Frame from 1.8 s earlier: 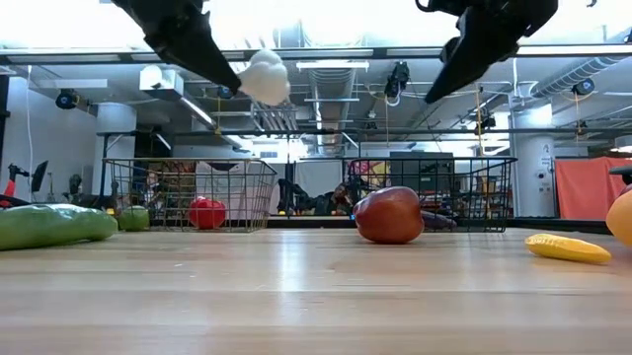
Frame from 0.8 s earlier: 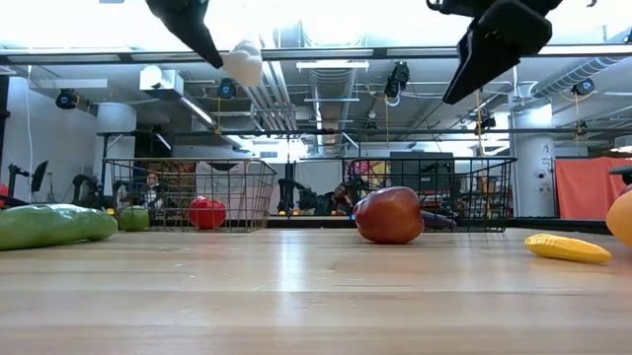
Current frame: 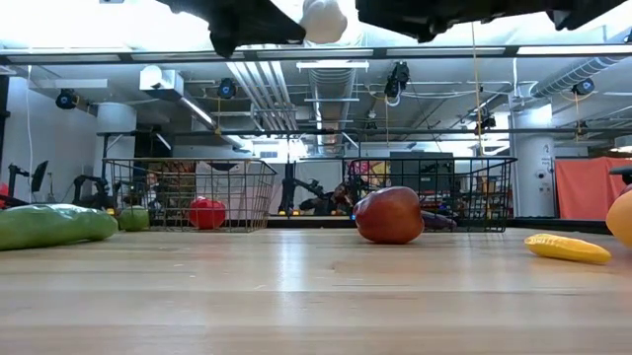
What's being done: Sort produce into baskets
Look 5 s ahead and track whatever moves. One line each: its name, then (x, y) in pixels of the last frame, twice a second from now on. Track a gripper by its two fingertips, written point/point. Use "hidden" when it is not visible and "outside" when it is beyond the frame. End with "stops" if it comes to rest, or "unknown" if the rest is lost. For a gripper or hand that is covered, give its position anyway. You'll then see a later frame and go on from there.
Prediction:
white garlic bulb: (323, 20) (323, 20) (324, 7) (323, 5) (322, 3) (347, 39) (388, 100) (429, 160) (452, 194) (466, 214) (466, 214)
robot's left gripper: (302, 37)/(302, 37) (302, 36)/(302, 36) (304, 22)/(304, 22) (305, 14)/(305, 14) (304, 18)/(304, 16) (296, 40)/(302, 28) (274, 88)/(284, 74) (273, 88)/(283, 74) (268, 93)/(278, 78) (253, 110)/(260, 92) (88, 110)/(78, 88)
robot's right gripper: (354, 10)/(357, 19) (330, 10)/(339, 15) (319, 3)/(331, 11) (322, 12)/(330, 19) (323, 15)/(329, 20) (328, 13)/(335, 19) (405, 102)/(416, 100) (442, 167)/(452, 164) (438, 179)/(451, 174) (419, 138)/(433, 137) (386, 97)/(397, 103)

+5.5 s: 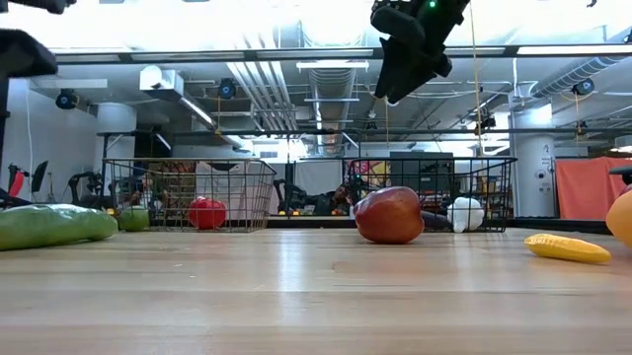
small red pepper: hidden hidden hidden hidden hidden (127, 13) hidden hidden hidden hidden (260, 63)
robot's left gripper: outside outside outside outside outside (101, 71)/(82, 64) outside outside outside outside (267, 48)/(271, 43)
robot's right gripper: (380, 98)/(391, 103) (380, 98)/(391, 103) (379, 97)/(390, 102) (379, 98)/(390, 102) (383, 107)/(394, 111) (364, 110)/(373, 115) (330, 52)/(336, 62) (335, 8)/(338, 17) outside outside (380, 65)/(389, 72)

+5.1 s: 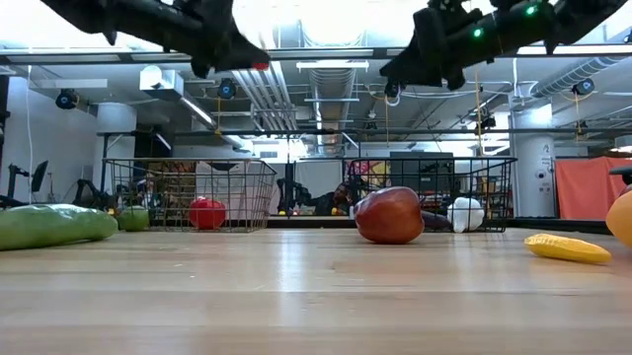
small red pepper: (260, 63) (232, 116) (193, 163) (187, 181) (184, 204) (183, 215) stops
robot's left gripper: (265, 64)/(269, 60) (235, 122)/(239, 121) (193, 170)/(197, 171) (182, 186)/(186, 189) (180, 188)/(187, 192) (193, 166)/(202, 169) (248, 90)/(250, 86) (315, 60)/(317, 49) (374, 125)/(381, 125) (378, 161)/(386, 165) (375, 179)/(387, 190)
robot's right gripper: (381, 74)/(390, 81) (380, 79)/(388, 86) (383, 91)/(392, 99) (384, 94)/(393, 102) (383, 92)/(392, 101) (382, 88)/(389, 100) (397, 70)/(398, 86) (473, 73)/(470, 91) (475, 62)/(472, 83) (473, 64)/(469, 84) (468, 64)/(465, 83)

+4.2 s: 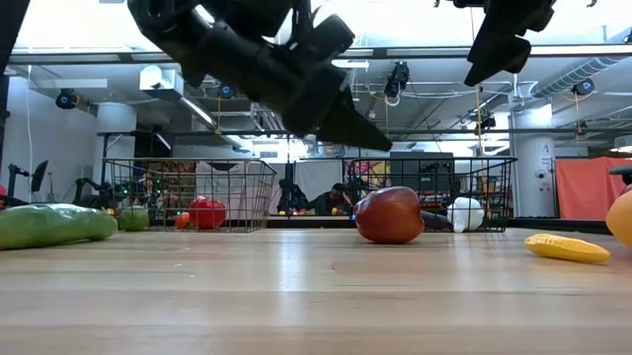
dark red apple: (389, 215) (389, 215) (389, 215) (396, 213) (395, 196) (365, 115) (335, 35) (289, 1) (289, 0) hidden hidden
robot's left gripper: (381, 142)/(388, 145) (377, 169)/(386, 174) (377, 192)/(389, 207) (382, 209)/(394, 228) (383, 210)/(393, 224) (390, 173)/(401, 180) (324, 55)/(330, 39) outside outside outside outside
robot's right gripper: (473, 63)/(470, 83) (471, 63)/(468, 83) (468, 64)/(465, 83) (467, 63)/(464, 82) (465, 66)/(463, 84) (453, 77)/(449, 94) (401, 22)/(397, 39) outside/(359, 5) outside outside outside

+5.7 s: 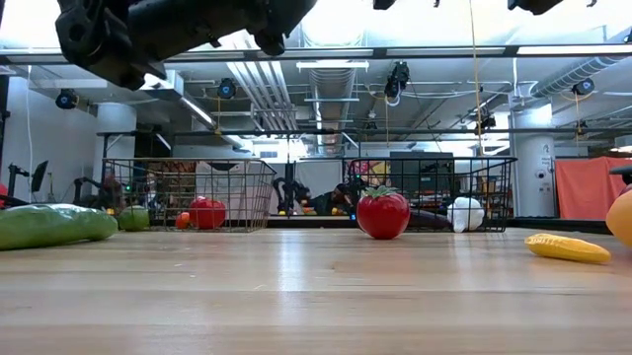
dark red apple: hidden (365, 15) (368, 25) (372, 42) (372, 46) (373, 47) (373, 47) (375, 50) (376, 51) (367, 57) (355, 65)
robot's left gripper: outside (327, 18)/outside (312, 2)/outside outside (366, 21)/outside (370, 21)/outside (369, 17)/outside (371, 11)/outside (374, 13)/(374, 12) (375, 18)/(375, 18) (368, 26)/(368, 26)
robot's right gripper: outside outside (367, 40)/(366, 51) (357, 52)/(357, 62) (357, 51)/(356, 60) (358, 53)/(357, 61) (358, 53)/(357, 62) (359, 54)/(357, 63) (360, 56)/(359, 65) (356, 51)/(356, 62) (360, 48)/(359, 59)

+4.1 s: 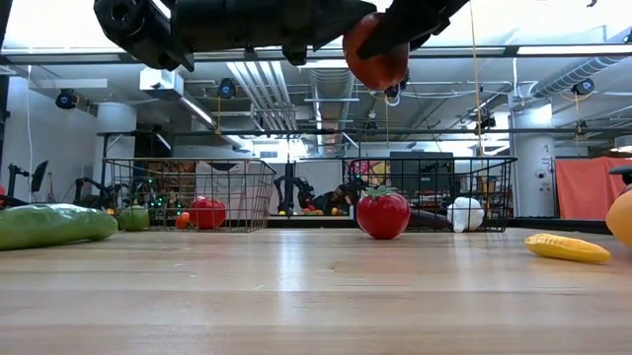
dark red apple: (376, 51) (364, 59) (352, 66) (322, 90) (280, 125) (237, 160) (231, 180) (241, 190) (243, 204) (243, 211) (242, 212)
robot's left gripper: (374, 12)/(374, 11) (375, 17)/(375, 16) (362, 29)/(362, 29) (313, 63)/(313, 63) (249, 103)/(249, 103) (250, 143)/(250, 143) (244, 165)/(244, 165) (252, 175)/(252, 175) (253, 181)/(254, 180) (253, 167)/(261, 165) (264, 117)/(270, 114)
robot's right gripper: (360, 56)/(359, 65) (357, 52)/(357, 62) (361, 45)/(361, 56) (362, 41)/(362, 53) (361, 41)/(362, 53) (361, 42)/(362, 53) (362, 43)/(363, 54) (362, 44)/(363, 55) (362, 45)/(363, 56) (366, 50)/(368, 62) (386, 72)/(390, 84)

